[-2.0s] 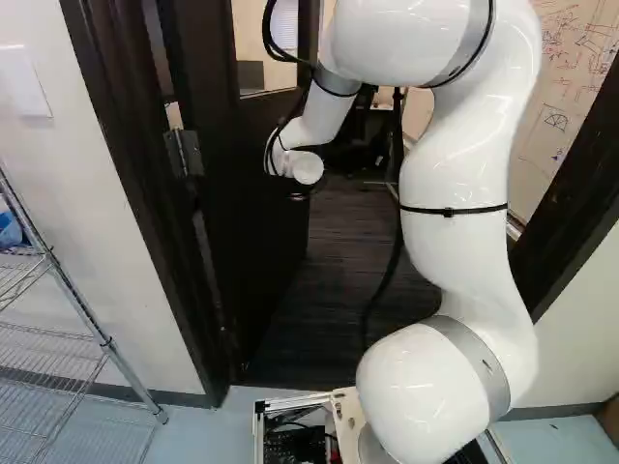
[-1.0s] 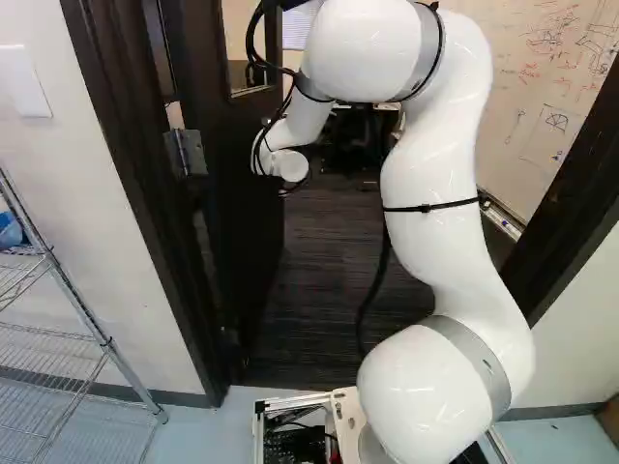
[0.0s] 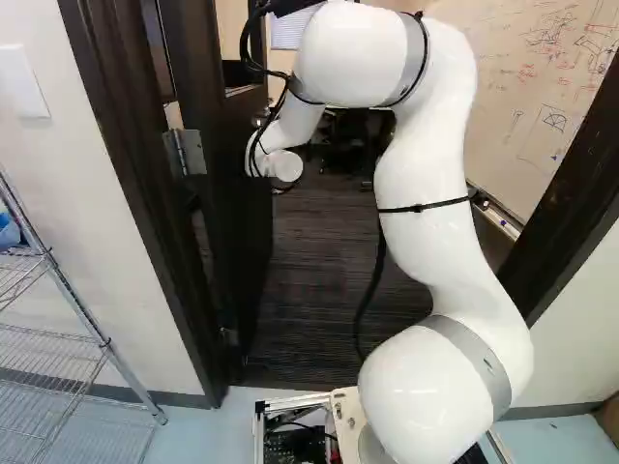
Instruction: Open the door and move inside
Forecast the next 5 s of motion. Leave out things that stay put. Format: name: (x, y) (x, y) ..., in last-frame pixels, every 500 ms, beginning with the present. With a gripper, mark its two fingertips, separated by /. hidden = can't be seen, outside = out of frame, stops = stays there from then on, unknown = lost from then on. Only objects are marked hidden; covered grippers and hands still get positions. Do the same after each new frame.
robot's right gripper: (250, 154)/(282, 155) (244, 154)/(276, 154) (241, 154)/(274, 154) (246, 154)/(279, 154) (259, 154)/(291, 155) (272, 155)/(304, 156) (283, 157)/(316, 158) (293, 160)/(326, 160) (302, 164)/(336, 162) (312, 168)/(346, 164) (319, 171)/(354, 166)

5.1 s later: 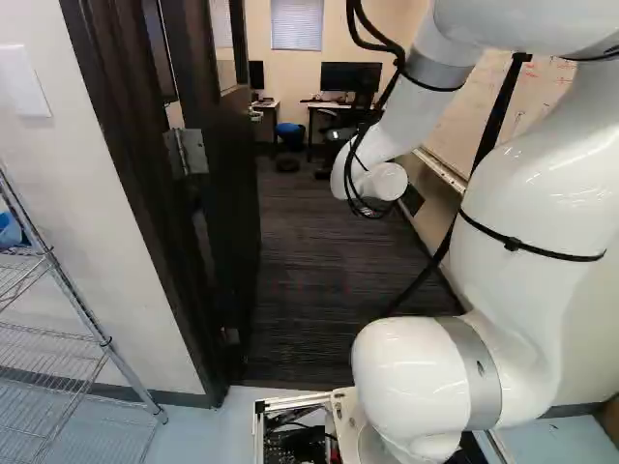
dark wooden door with window: (222, 157) (222, 157) (222, 157) (222, 157) (222, 157) (221, 158) (218, 160) (215, 162) (207, 167) (198, 173) (188, 178)
robot's right gripper: (319, 171)/(354, 166) (319, 175)/(355, 171) (318, 184)/(356, 180) (319, 198)/(359, 195) (320, 207)/(361, 205) stops

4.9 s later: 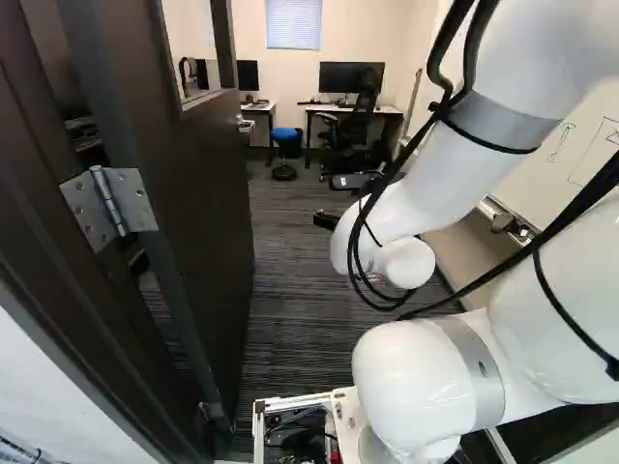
dark wooden door with window: (190, 177) (182, 182) (150, 197) (110, 237) (97, 251) (90, 258) (84, 264) (78, 274) (71, 290) (61, 334) (52, 376)

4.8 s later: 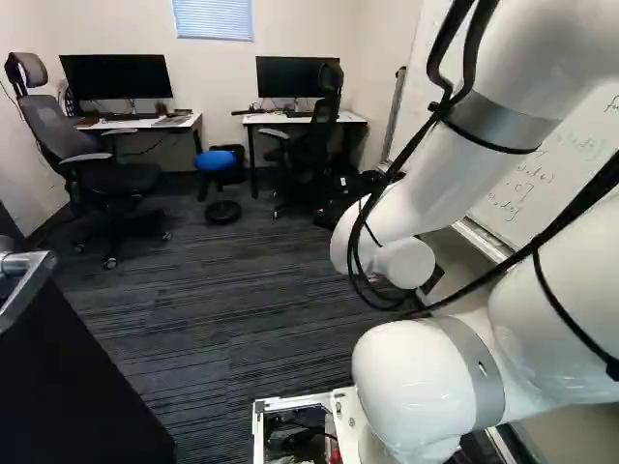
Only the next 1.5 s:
dark wooden door with window: (54, 365) (50, 393) (45, 413) (37, 432)

